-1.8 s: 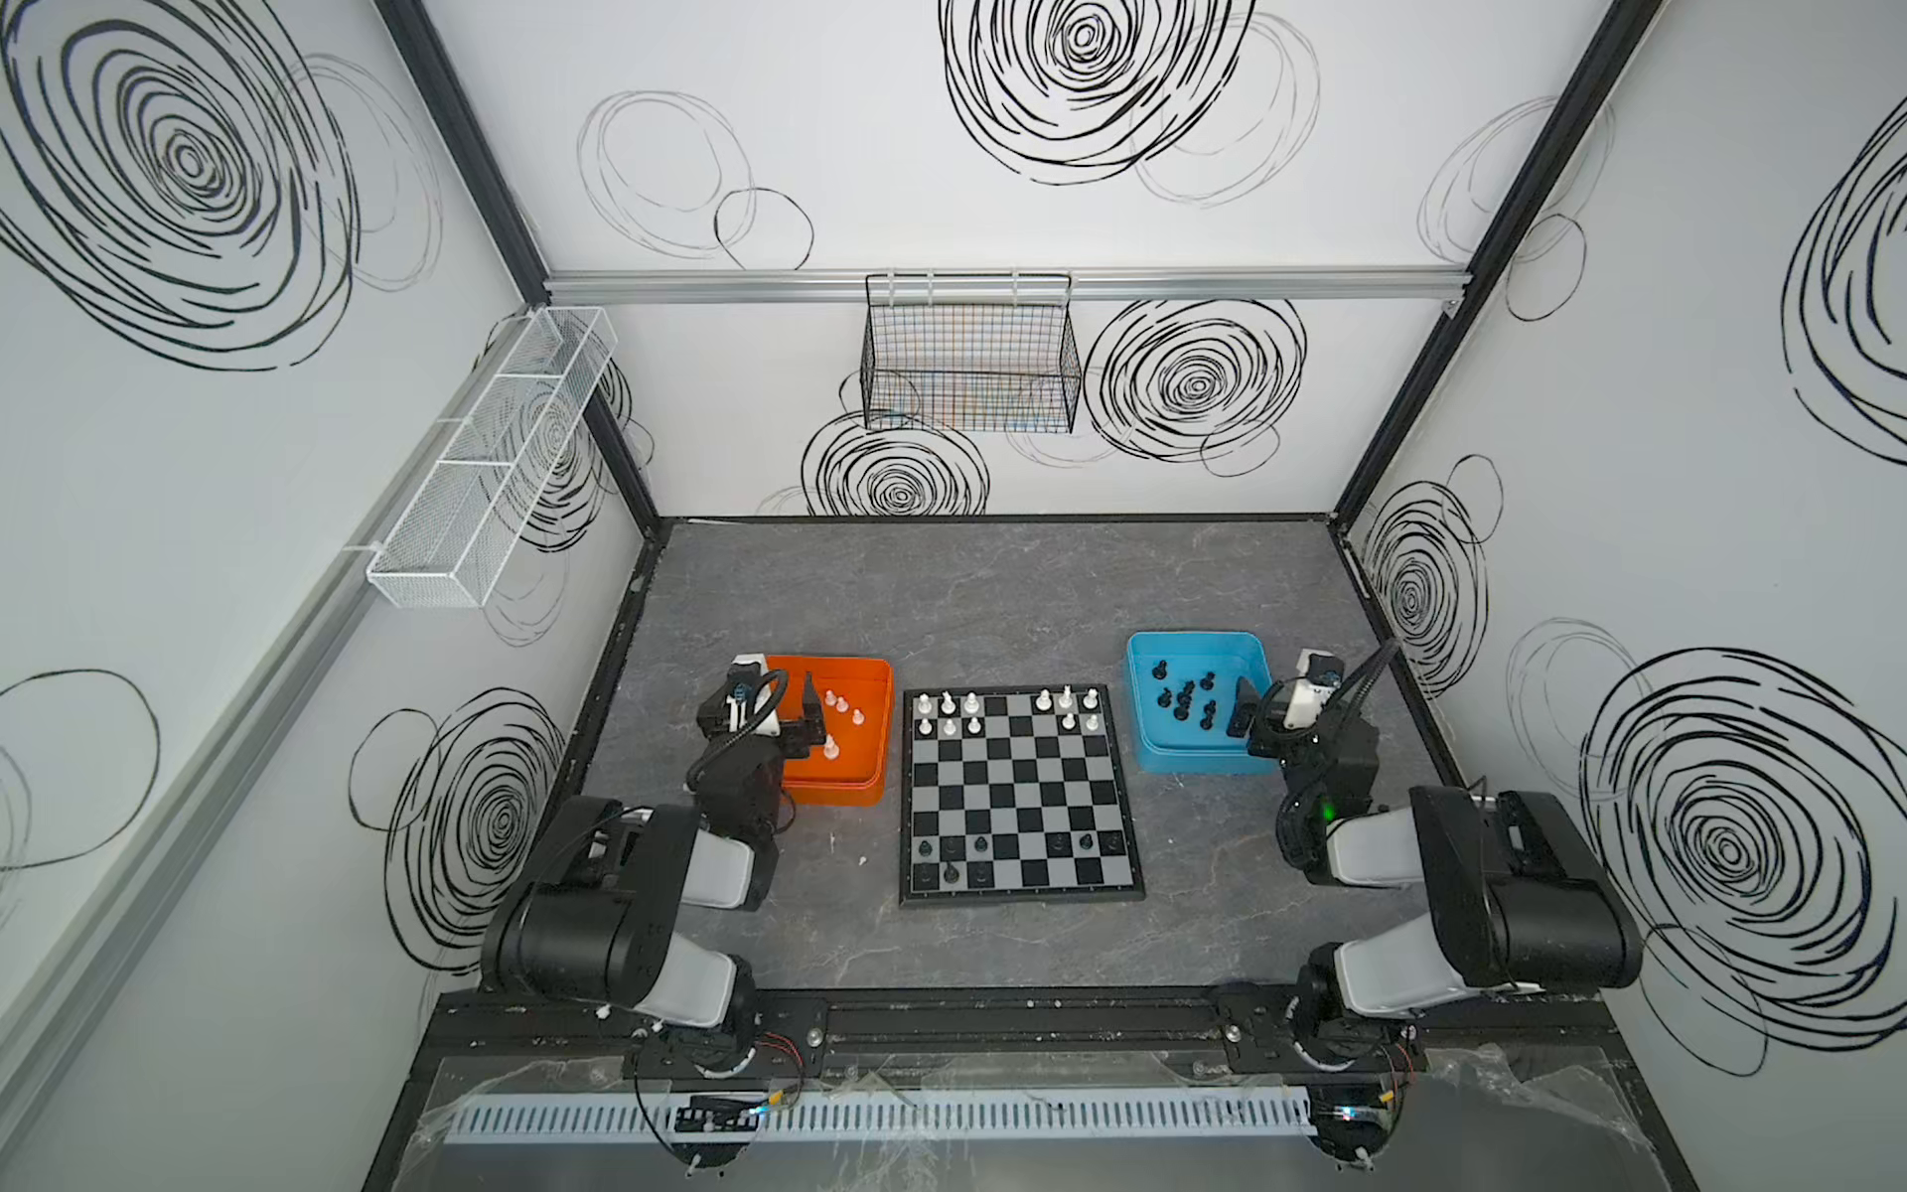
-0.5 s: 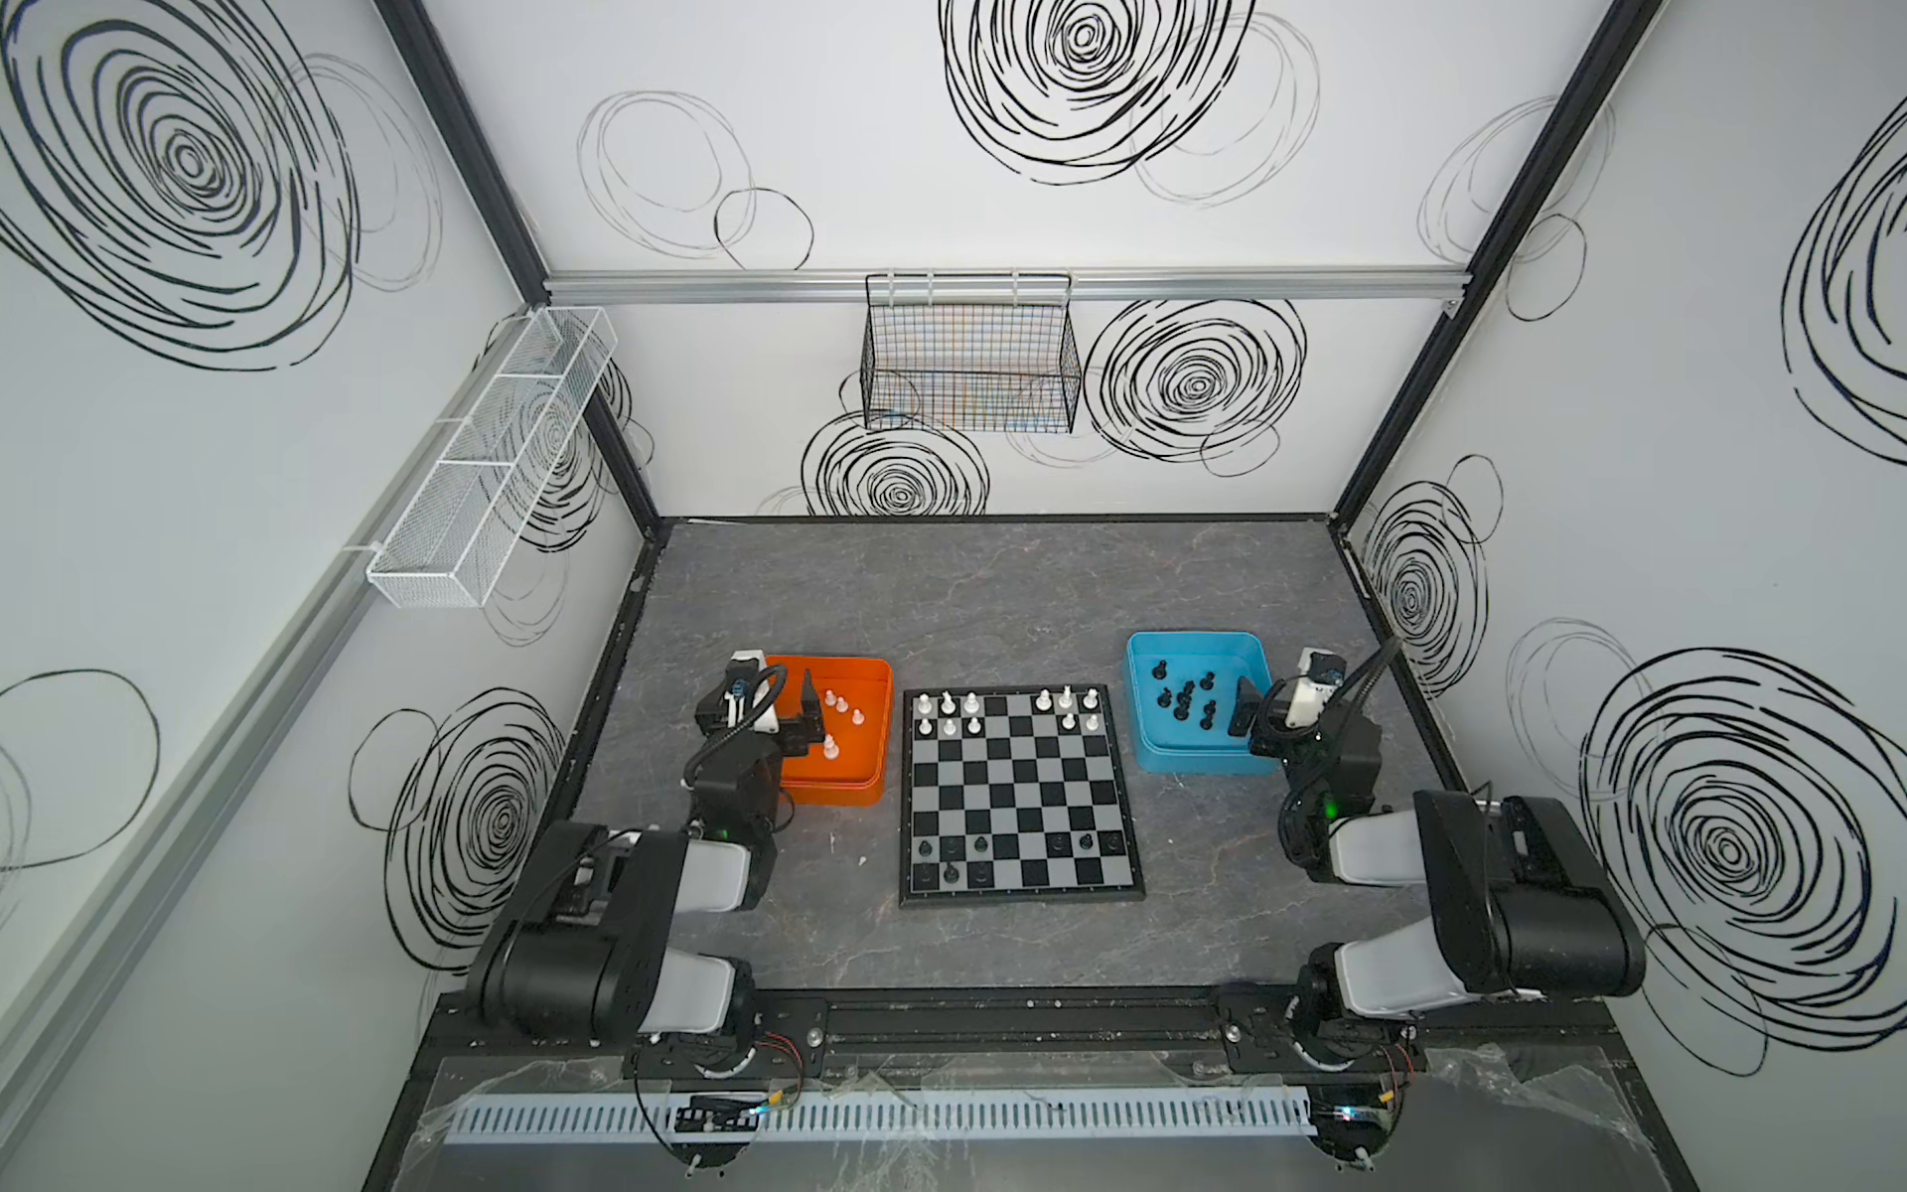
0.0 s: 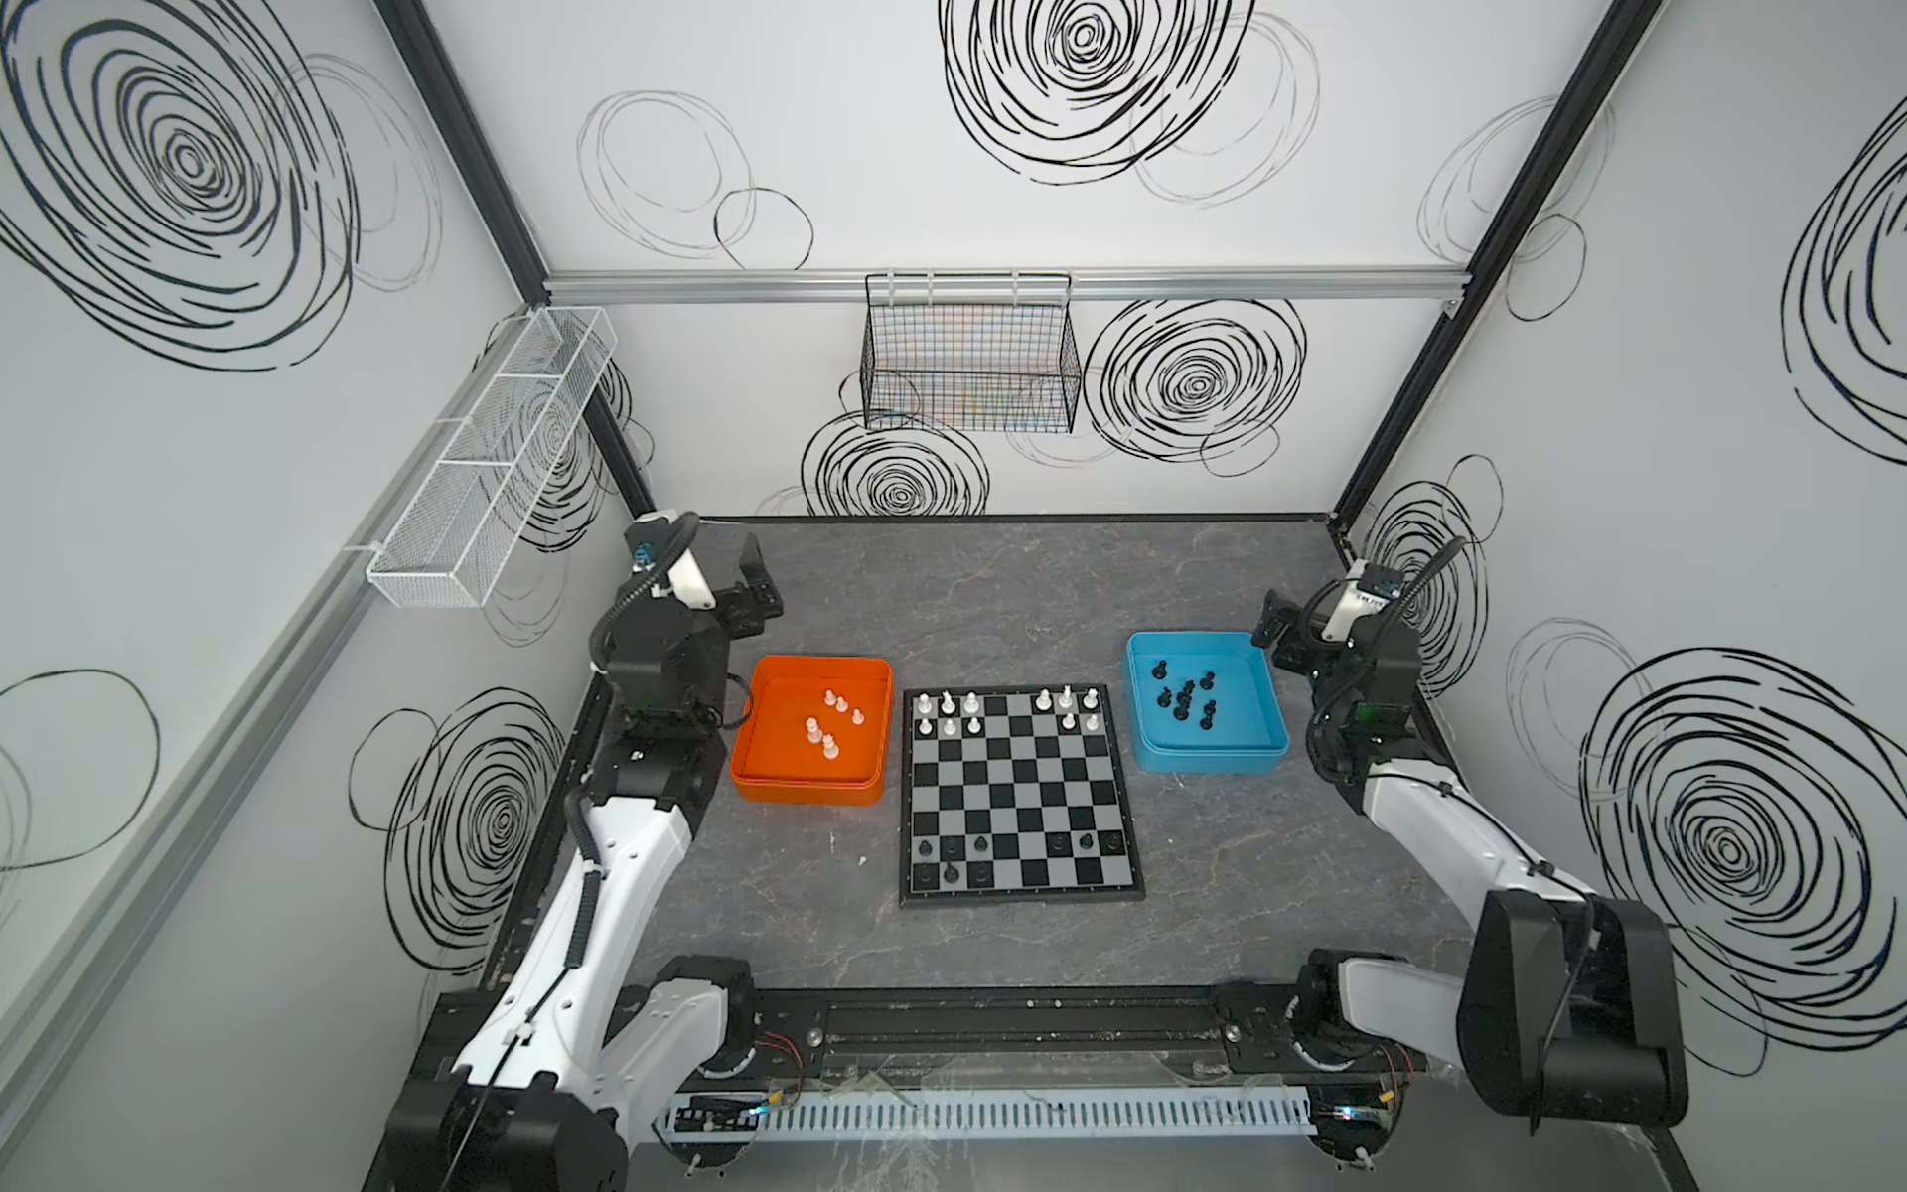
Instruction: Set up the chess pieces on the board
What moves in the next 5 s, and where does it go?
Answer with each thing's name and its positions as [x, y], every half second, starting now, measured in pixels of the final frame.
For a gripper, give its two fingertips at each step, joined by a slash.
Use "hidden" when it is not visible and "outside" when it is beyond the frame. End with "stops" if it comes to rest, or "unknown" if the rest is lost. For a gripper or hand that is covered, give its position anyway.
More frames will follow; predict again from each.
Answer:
left gripper: [709, 536]/[754, 533] [757, 578]/[784, 572] [838, 596]/[860, 594] [903, 611]/[921, 611] [903, 611]/[921, 611] [902, 612]/[920, 613] [900, 614]/[918, 617] [900, 614]/[918, 617] [900, 609]/[918, 610] [900, 608]/[918, 608] [897, 592]/[916, 591]
right gripper: [1269, 593]/[1308, 593] [1308, 533]/[1341, 527] [1242, 600]/[1263, 587] [1187, 657]/[1200, 643] [1180, 675]/[1198, 672] [1180, 686]/[1198, 683] [1181, 691]/[1197, 688] [1183, 691]/[1195, 688] [1183, 691]/[1195, 688] [1183, 685]/[1195, 682] [1169, 671]/[1181, 668]

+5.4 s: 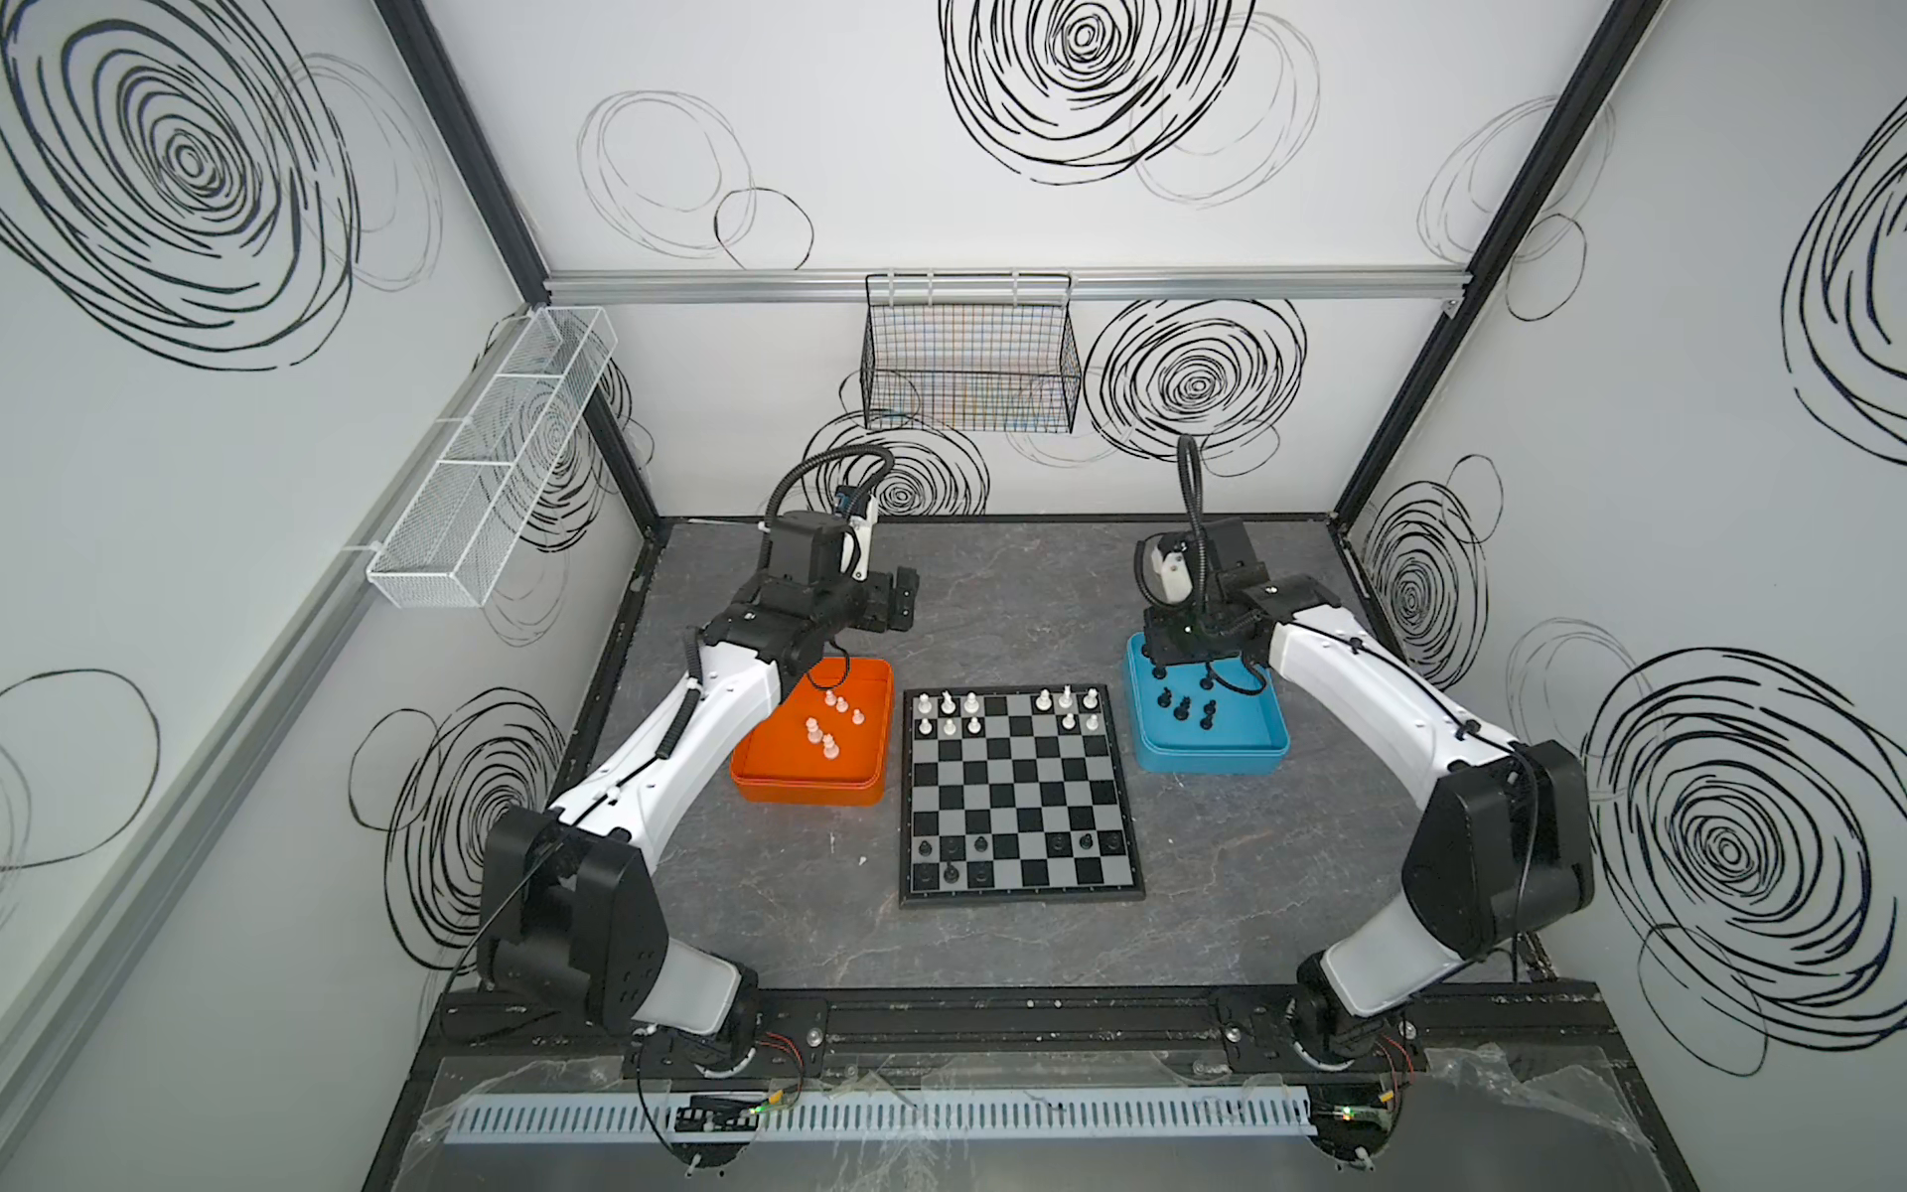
left gripper: [894, 575]/[915, 572] [873, 569]/[897, 569] [868, 576]/[891, 582] [862, 583]/[886, 593] [857, 589]/[881, 601] [851, 594]/[875, 609] stops
right gripper: [1153, 659]/[1165, 656] [1100, 718]/[1111, 712] [1080, 788]/[1092, 782] [1066, 840]/[1078, 834] [1054, 868]/[1066, 862] [1040, 879]/[1052, 873] stops

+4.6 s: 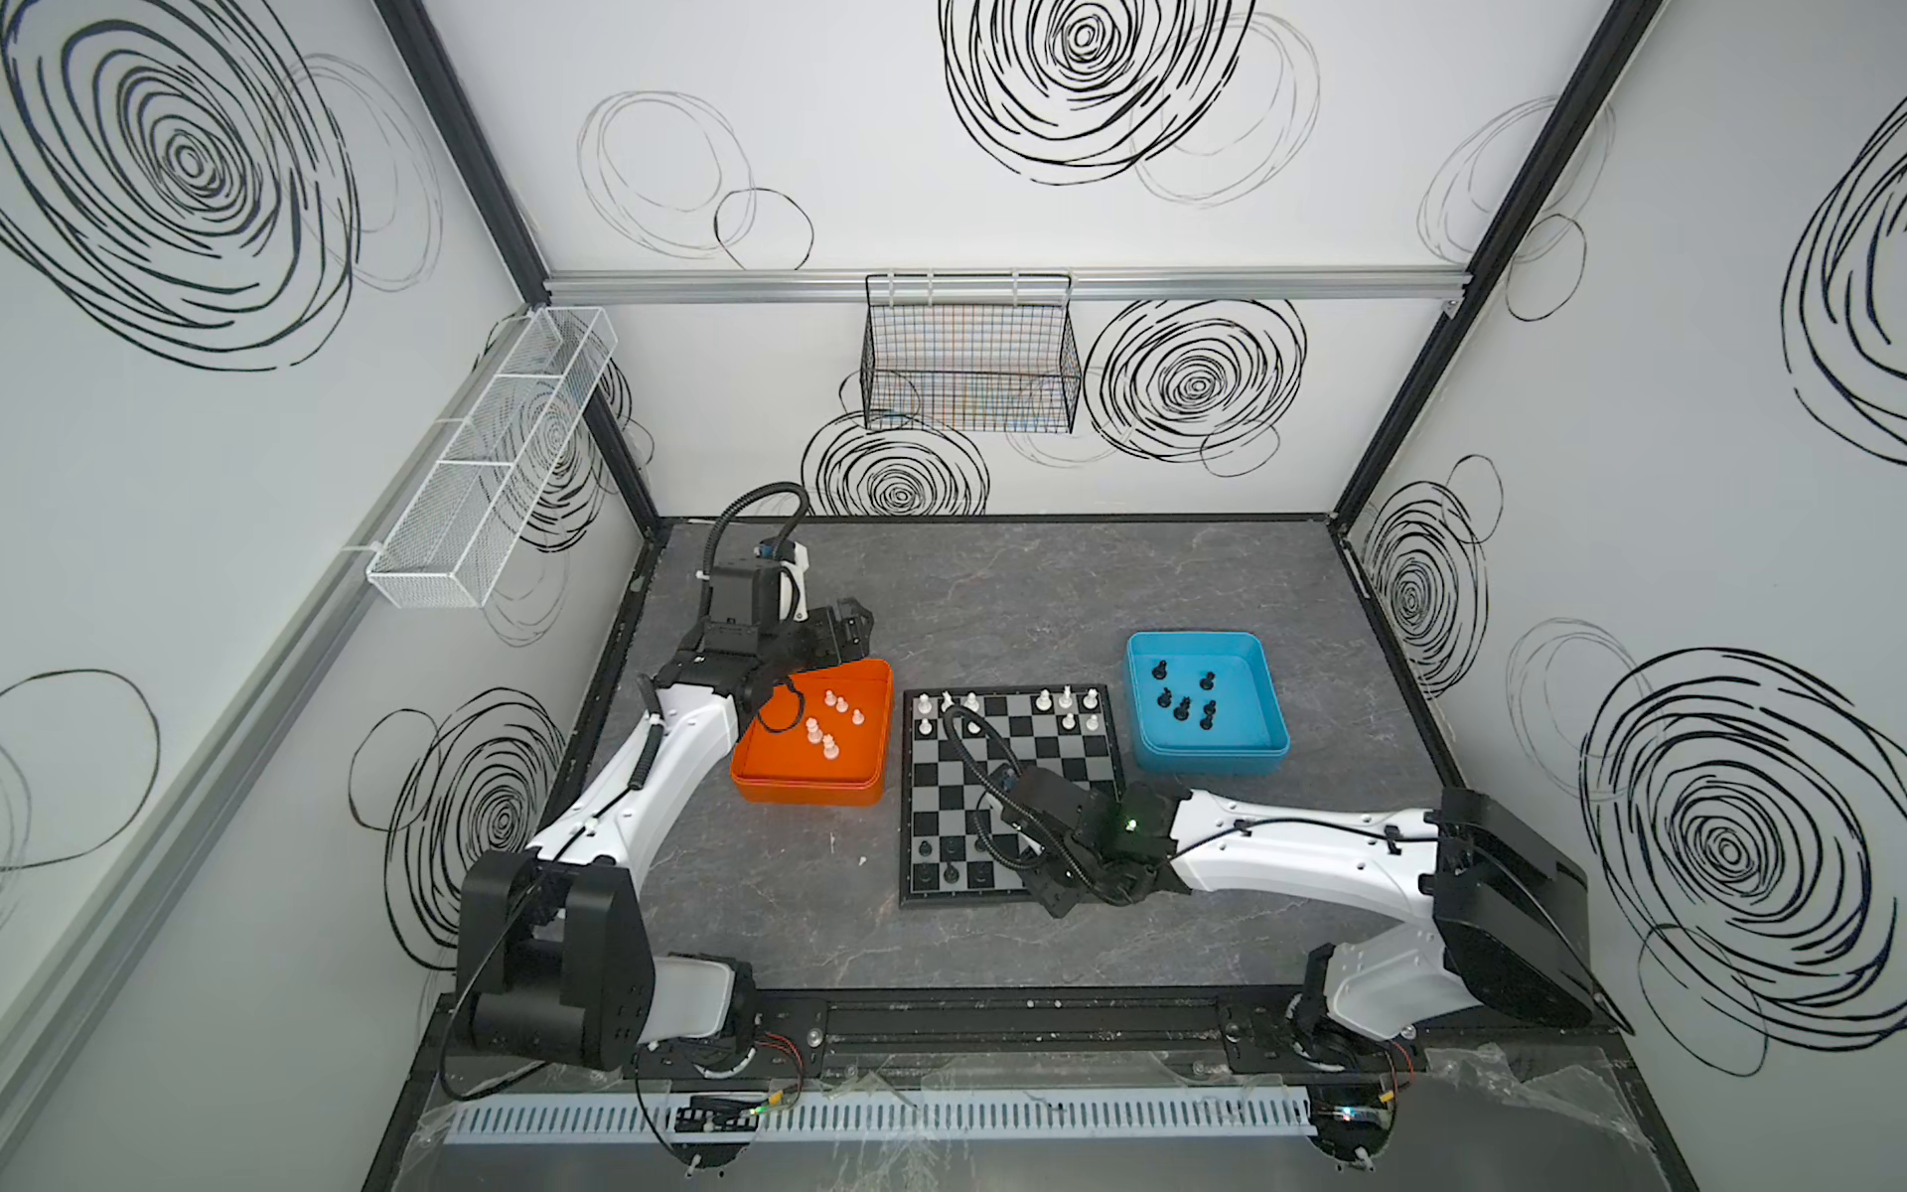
left gripper: [846, 599]/[870, 614] [846, 599]/[870, 614] [846, 599]/[870, 614] [846, 601]/[870, 616] [846, 602]/[870, 617] [846, 602]/[870, 617] [843, 602]/[867, 617] [841, 619]/[861, 642] [839, 636]/[856, 667] [833, 670]/[845, 699] [819, 711]/[832, 723]
right gripper: [1031, 873]/[1043, 867] [1031, 873]/[1043, 867] [1031, 873]/[1043, 867] [1031, 873]/[1043, 867] [1029, 873]/[1045, 867] [1028, 873]/[1046, 867] [1031, 864]/[1049, 855] [1064, 792]/[1078, 774] [1097, 720]/[1106, 693] [1120, 679]/[1126, 646] [1125, 684]/[1131, 651]

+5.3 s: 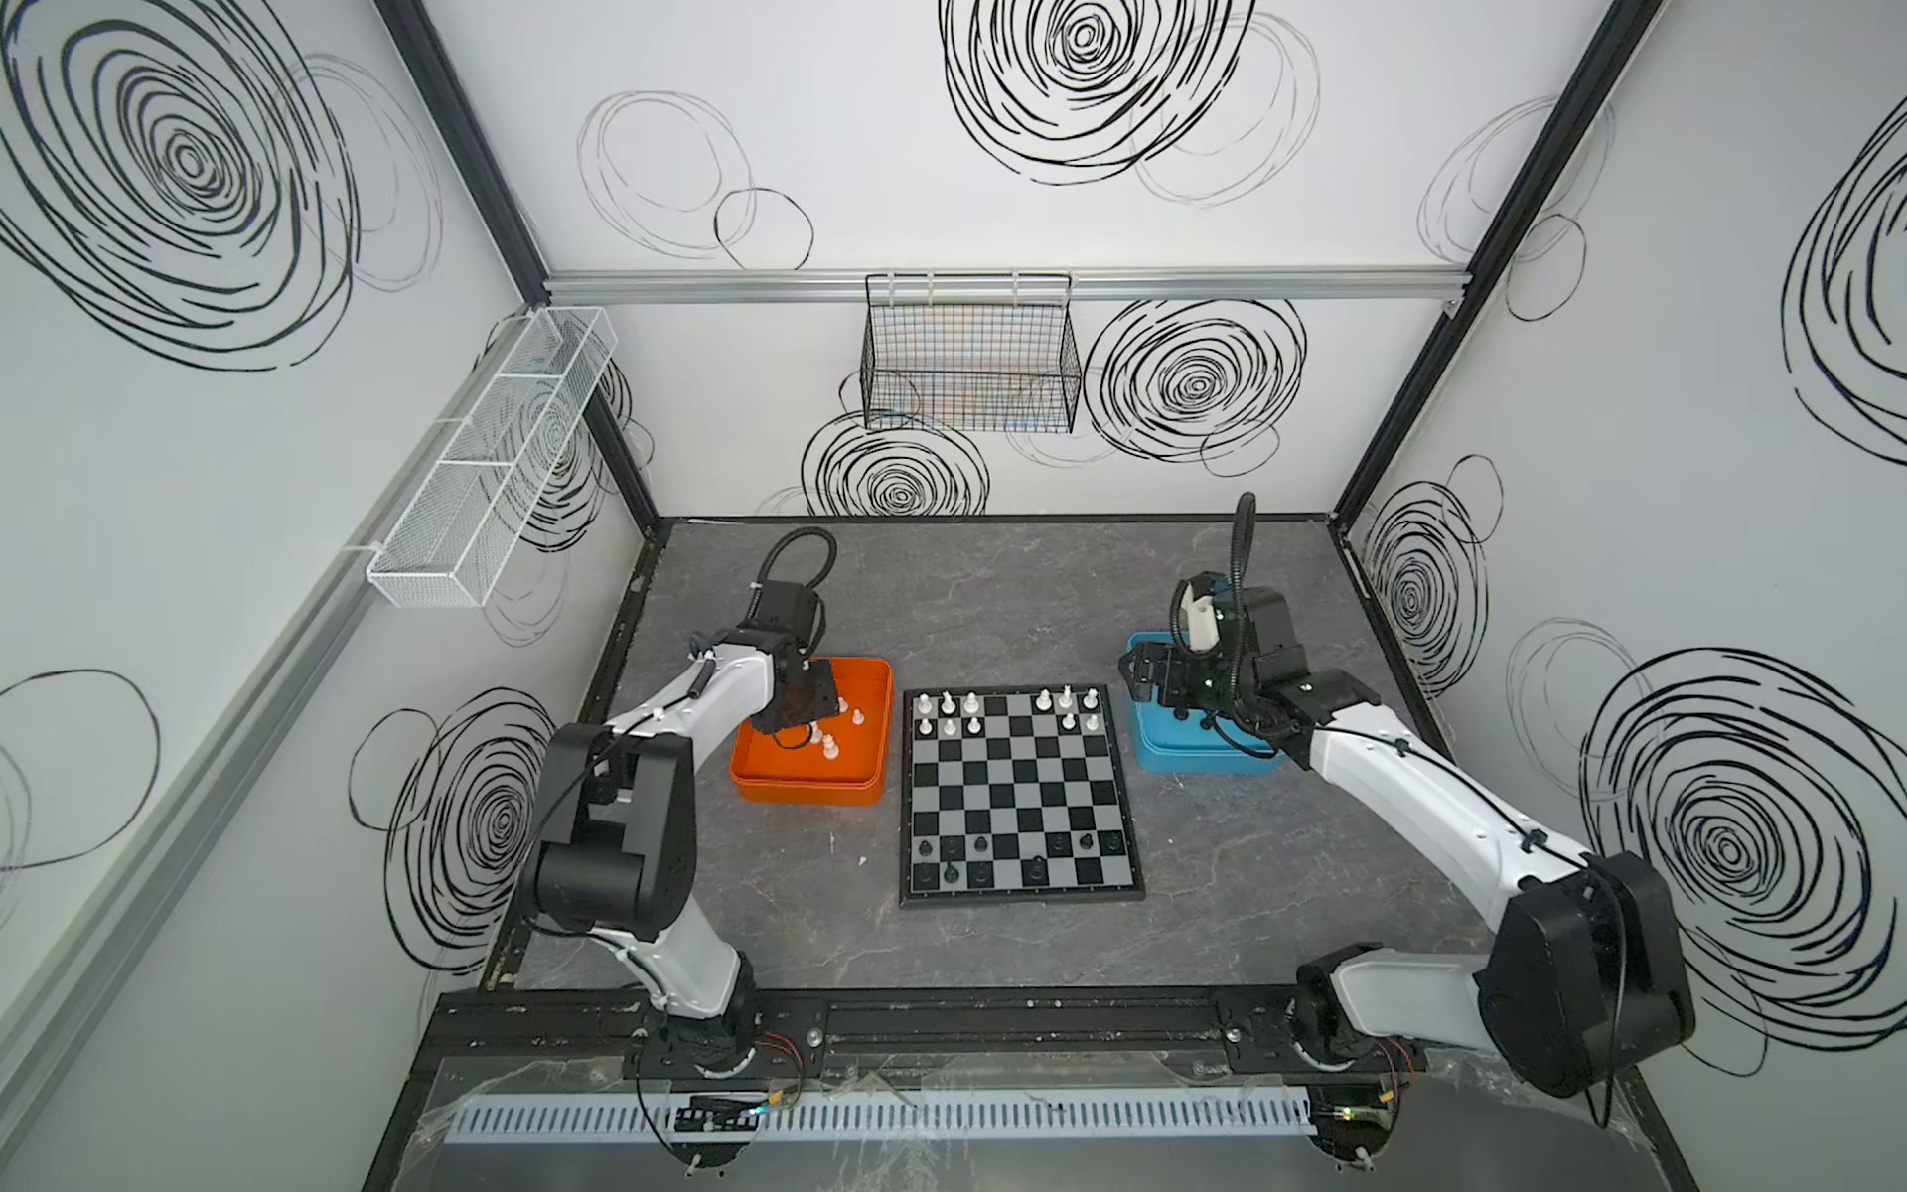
white chess piece: [814, 730] [814, 730] [814, 730] [814, 730] [814, 730] [814, 727] [824, 707] [885, 677] [992, 682] [1007, 685] [1014, 692]
left gripper: [810, 718]/[828, 721] [809, 725]/[827, 726] [807, 727]/[825, 727] [807, 727]/[824, 727] [807, 727]/[821, 727] [807, 724]/[819, 724] [818, 704]/[830, 704] [880, 674]/[891, 674] [986, 679]/[998, 679] [1001, 682]/[1013, 682] [1008, 689]/[1020, 689]

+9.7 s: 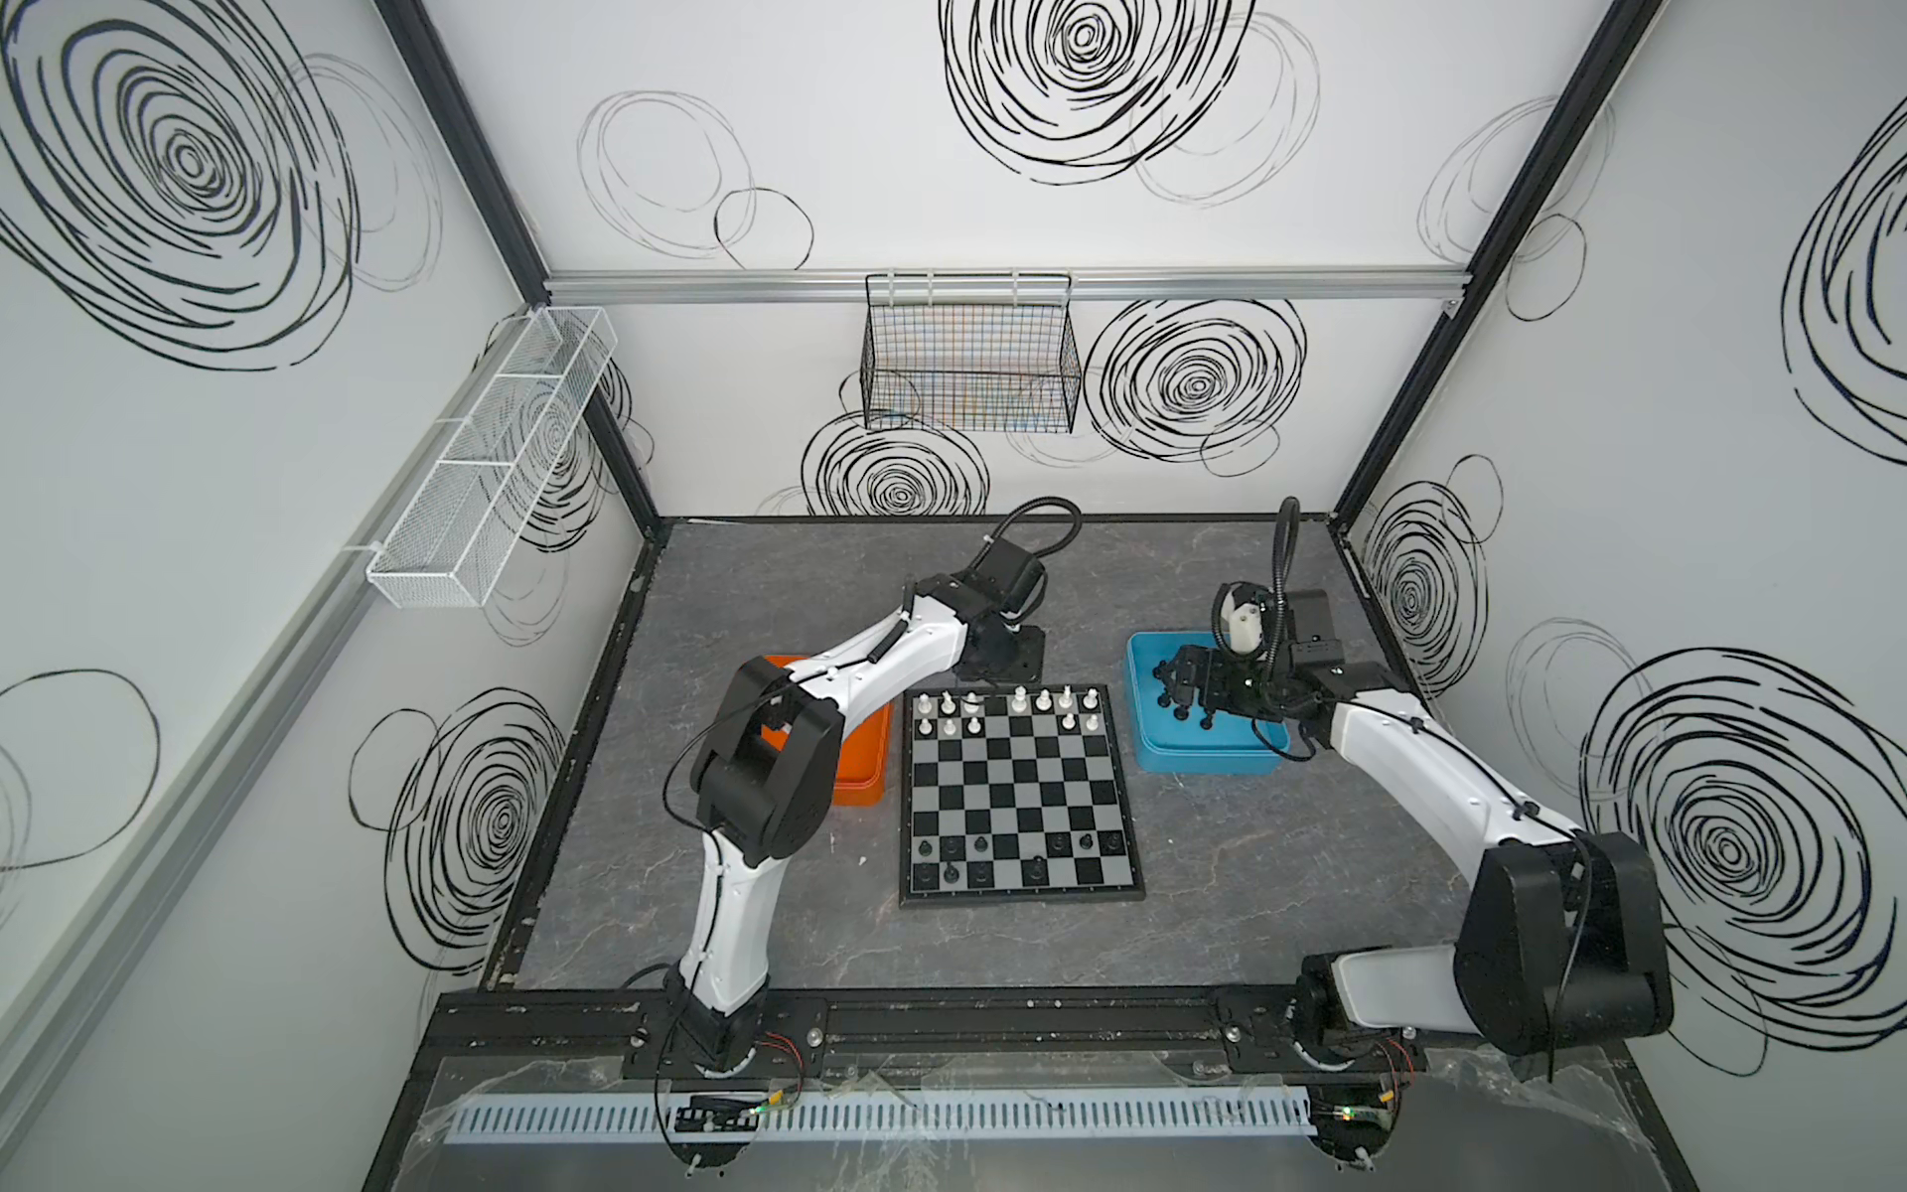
left gripper: [1010, 676]/[1031, 676] [957, 563]/[962, 608] [869, 592]/[881, 633] [824, 609]/[839, 647] [827, 611]/[842, 647] stops
right gripper: [1162, 694]/[1168, 662] [1189, 635]/[1201, 602] [1181, 674]/[1195, 658] [1176, 696]/[1191, 691] stops

